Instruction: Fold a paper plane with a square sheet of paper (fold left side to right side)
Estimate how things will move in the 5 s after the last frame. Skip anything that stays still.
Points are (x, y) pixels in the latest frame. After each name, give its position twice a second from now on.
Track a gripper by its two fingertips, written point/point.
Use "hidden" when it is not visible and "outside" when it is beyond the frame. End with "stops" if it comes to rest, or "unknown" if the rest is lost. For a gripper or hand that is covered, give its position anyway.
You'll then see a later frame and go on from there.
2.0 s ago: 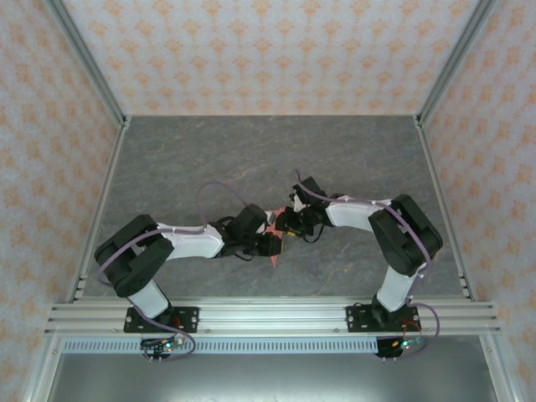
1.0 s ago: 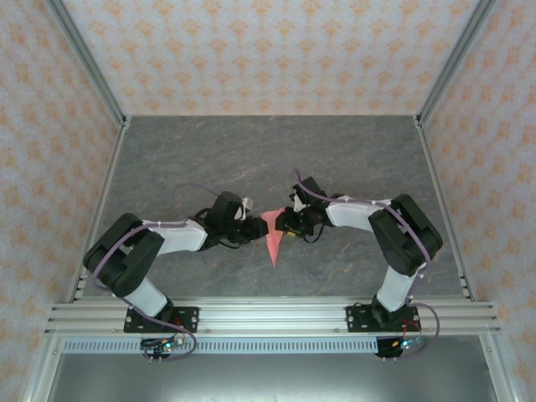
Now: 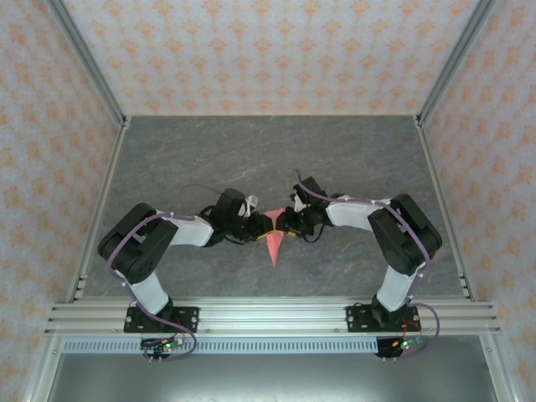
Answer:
robot's left gripper: (272, 232)/(276, 229) (274, 231)/(276, 229) (272, 231)/(275, 229) (272, 232)/(276, 230) (273, 232)/(276, 230) (275, 231)/(275, 231) (271, 234)/(271, 234) (270, 234)/(270, 234) (270, 234)/(270, 234) (268, 232)/(268, 232) (258, 225)/(262, 223)
robot's right gripper: (278, 230)/(285, 232) (278, 230)/(285, 232) (277, 230)/(285, 232) (277, 230)/(285, 232) (278, 230)/(285, 232) (277, 230)/(285, 232) (278, 225)/(288, 229) (268, 202)/(282, 208) (266, 208)/(279, 214) stops

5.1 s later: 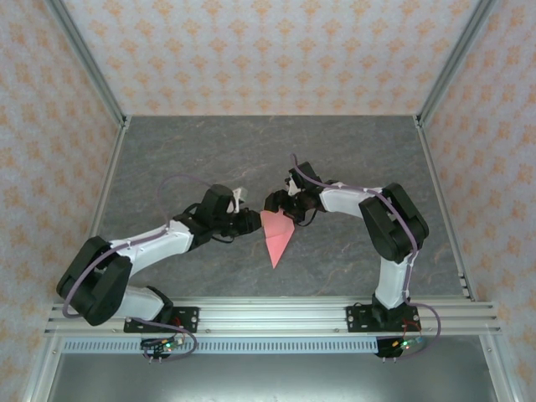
pink folded paper: (277, 232) (278, 233) (276, 233) (275, 233) (275, 232) (274, 232) (273, 231) (273, 229) (285, 224) stops
robot's left gripper: (259, 224)/(262, 223) (275, 242)/(276, 242) (273, 241)/(274, 241) (266, 245)/(277, 247) (270, 245)/(284, 250) (272, 247)/(279, 250) (275, 250)/(277, 250) (271, 245)/(272, 245) (280, 241)/(280, 241) (282, 243)/(282, 243) (287, 242)/(288, 242)
robot's right gripper: (266, 211)/(280, 217) (266, 211)/(280, 217) (273, 213)/(284, 217) (278, 217)/(281, 218) (279, 217)/(281, 218) (279, 217)/(281, 218) (283, 206)/(291, 210) (299, 210)/(313, 217) (281, 222)/(292, 227) (285, 223)/(298, 228) (295, 224)/(307, 232)

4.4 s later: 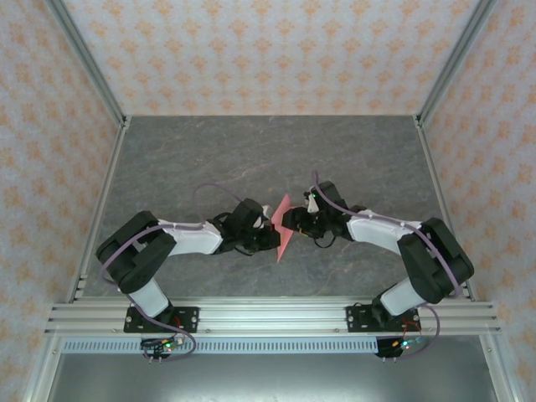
robot's left gripper: (281, 243)/(281, 243) (287, 242)/(287, 242) (290, 243)/(290, 243) (290, 244)/(290, 244) (289, 244)/(291, 244) (286, 240)/(292, 239) (274, 229)/(281, 227) (278, 227)/(284, 224) (282, 224)/(283, 224) stops
robot's right gripper: (283, 224)/(296, 229) (296, 225)/(309, 233) (292, 222)/(302, 228) (288, 225)/(298, 231) (289, 225)/(298, 231) (289, 225)/(298, 231) (289, 225)/(298, 231) (289, 225)/(298, 231) (289, 225)/(298, 231) (292, 210)/(305, 220) (286, 203)/(301, 214)

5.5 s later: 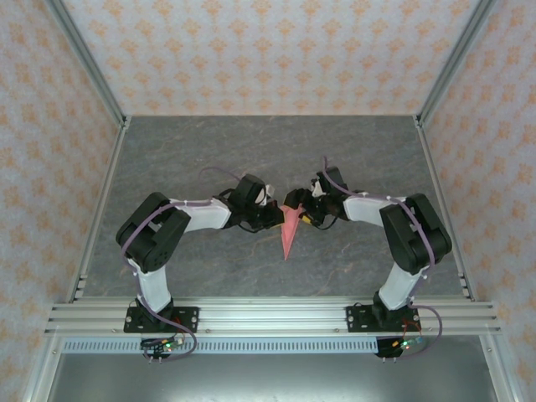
robot's right gripper: (285, 205)/(299, 216) (285, 206)/(299, 216) (285, 206)/(299, 217) (287, 202)/(301, 211) (280, 207)/(290, 213) (279, 205)/(288, 211) (288, 203)/(291, 205) (289, 213)/(290, 214) (291, 214)/(291, 214) stops

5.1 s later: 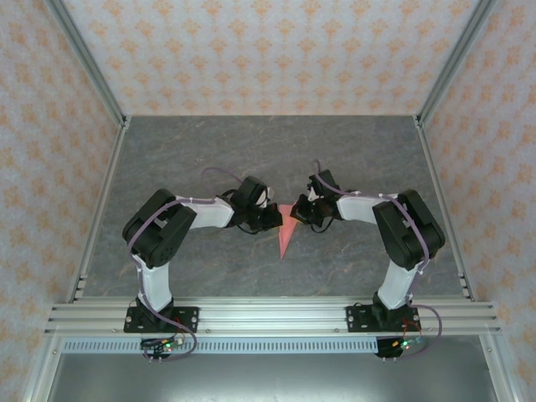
robot's left gripper: (282, 224)/(282, 224) (274, 220)/(278, 219) (288, 239)/(291, 238) (286, 244)/(288, 243) stops
robot's right gripper: (293, 217)/(293, 217) (292, 217)/(292, 217) (292, 217)/(292, 217) (292, 217)/(292, 217) (292, 217)/(292, 217) (296, 216)/(297, 216) (287, 230)/(287, 230) (287, 231)/(287, 231) (290, 225)/(290, 225) (294, 217)/(294, 217) (300, 207)/(300, 207)

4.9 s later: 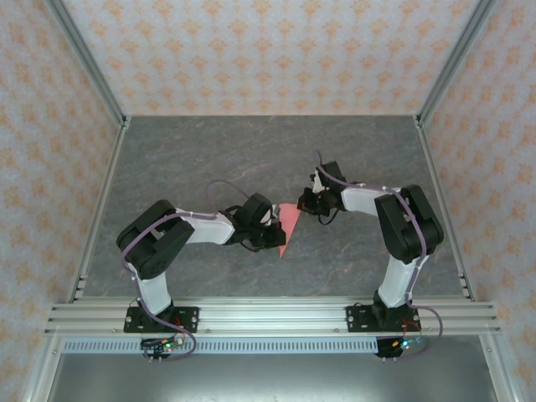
robot's left gripper: (285, 243)/(285, 243) (285, 243)/(285, 243) (285, 243)/(285, 243) (282, 243)/(282, 243) (285, 245)/(285, 245) (286, 250)/(286, 250) (285, 250)/(285, 250) (284, 250)/(285, 250) (282, 250)/(282, 250) (277, 254)/(277, 254) (269, 245)/(269, 245)
robot's right gripper: (300, 207)/(300, 207) (310, 194)/(310, 194) (294, 206)/(294, 207) (291, 217)/(291, 217) stops

